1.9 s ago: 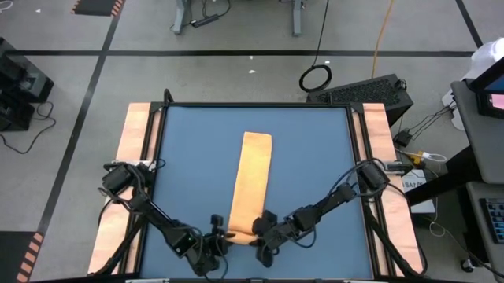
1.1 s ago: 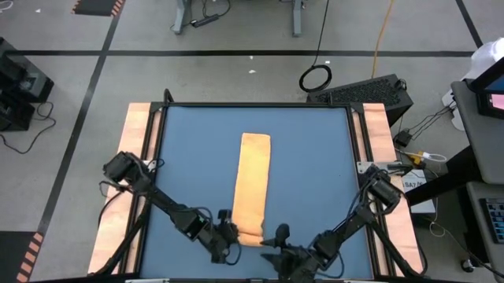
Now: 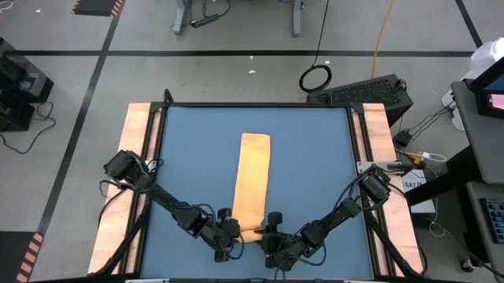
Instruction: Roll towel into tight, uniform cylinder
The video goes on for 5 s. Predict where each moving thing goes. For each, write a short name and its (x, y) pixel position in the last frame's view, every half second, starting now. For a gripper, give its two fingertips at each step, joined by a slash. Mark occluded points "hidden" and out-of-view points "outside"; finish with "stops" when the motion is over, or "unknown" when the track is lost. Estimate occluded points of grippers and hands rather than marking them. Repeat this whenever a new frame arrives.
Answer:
robot's left gripper: (235, 235)/(235, 239) (232, 224)/(231, 239) (236, 233)/(234, 247) (233, 232)/(232, 236) (234, 233)/(234, 236) (236, 232)/(235, 235) (235, 231)/(234, 234) (234, 229)/(235, 235) stops
robot's right gripper: (255, 238)/(255, 231) (256, 236)/(256, 233) (253, 239)/(253, 236) (253, 241)/(253, 235) (260, 255)/(259, 242) (255, 241)/(255, 231) (255, 240)/(255, 229) (255, 235)/(255, 231) stops

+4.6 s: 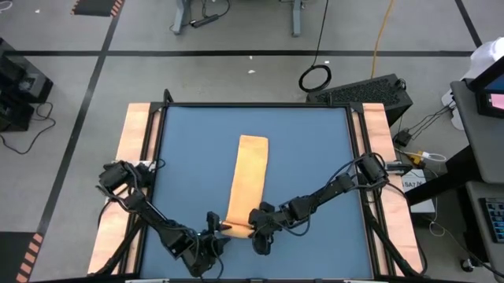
robot's left gripper: (232, 227)/(230, 239) (233, 227)/(232, 232) (235, 229)/(235, 233) (238, 226)/(238, 229) (239, 224)/(239, 228) (239, 216)/(238, 230) (237, 219)/(236, 233) (237, 218)/(237, 226) (238, 224)/(237, 227) (239, 220)/(239, 223) (240, 218)/(240, 221)
robot's right gripper: (253, 235)/(254, 232) (255, 238)/(255, 232) (262, 250)/(260, 238) (258, 238)/(258, 228) (256, 232)/(257, 223) (257, 227)/(257, 225) (257, 226)/(257, 224) (257, 227)/(257, 224) (264, 233)/(262, 222) (262, 233)/(260, 224) (261, 227)/(260, 218)

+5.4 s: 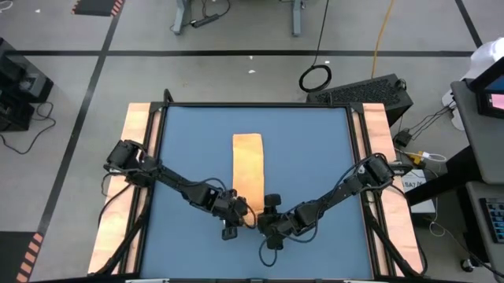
robot's left gripper: (242, 216)/(242, 222) (240, 209)/(241, 222) (239, 213)/(239, 227) (238, 213)/(238, 223) (237, 217)/(237, 220) (236, 215)/(236, 218) (236, 214)/(236, 217) (229, 203)/(231, 218) (236, 214)/(235, 228) (235, 214)/(235, 221) (231, 218)/(231, 221)
robot's right gripper: (261, 224)/(260, 215) (261, 221)/(261, 218) (260, 219)/(260, 216) (260, 219)/(260, 215) (266, 214)/(264, 205) (264, 225)/(263, 212) (262, 217)/(261, 208) (261, 216)/(261, 214) (260, 219)/(260, 217) (260, 218)/(259, 213) (262, 225)/(260, 212)

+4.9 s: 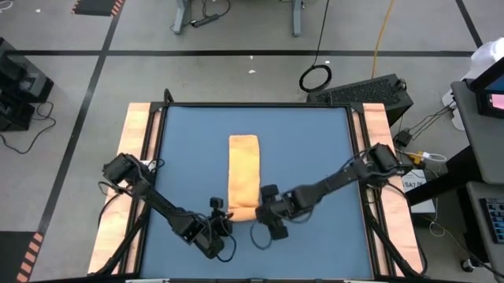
robot's left gripper: (233, 216)/(233, 219) (231, 223)/(230, 225) (230, 223)/(230, 226) (229, 214)/(229, 219) (222, 208)/(223, 221) (228, 210)/(227, 222) (230, 208)/(229, 216) (229, 210)/(229, 214) (230, 210)/(229, 214) (230, 209)/(230, 214) (227, 200)/(227, 211)
robot's right gripper: (264, 221)/(261, 209) (256, 237)/(254, 225) (254, 226)/(253, 216) (252, 221)/(252, 215) (252, 219)/(252, 216) (252, 217)/(252, 215) (252, 218)/(252, 216) (257, 219)/(255, 210) (248, 222)/(247, 212) (248, 212)/(247, 203) (249, 210)/(249, 206)

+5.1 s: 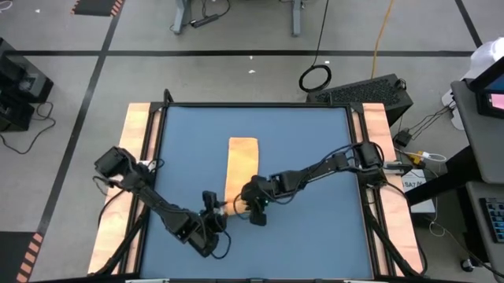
robot's right gripper: (249, 210)/(250, 207) (249, 209)/(250, 207) (249, 209)/(250, 207) (249, 209)/(250, 207) (258, 214)/(256, 207) (254, 220)/(253, 205) (253, 212)/(252, 199) (251, 210)/(250, 199) (252, 208)/(252, 203) stops

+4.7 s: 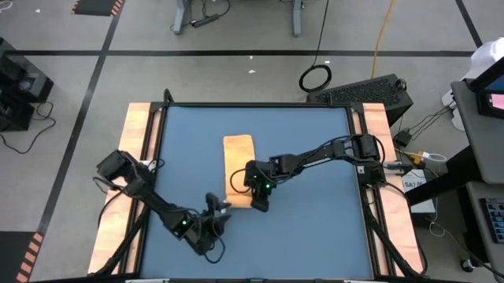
robot's left gripper: (231, 204)/(231, 216) (237, 200)/(236, 210) (232, 199)/(232, 202) (232, 203)/(232, 207) (232, 205)/(231, 208) (232, 204)/(232, 208) (231, 197)/(231, 203) (228, 197)/(229, 211) (229, 194)/(228, 205) (229, 195)/(228, 200) (230, 197)/(229, 201)
robot's right gripper: (254, 205)/(254, 202) (253, 206)/(254, 203) (254, 208)/(253, 201) (253, 215)/(250, 202) (251, 221)/(251, 207) (249, 211)/(249, 199) (248, 205)/(248, 202) (247, 203)/(248, 200) (247, 204)/(248, 202) (248, 205)/(248, 201) (257, 210)/(256, 198)

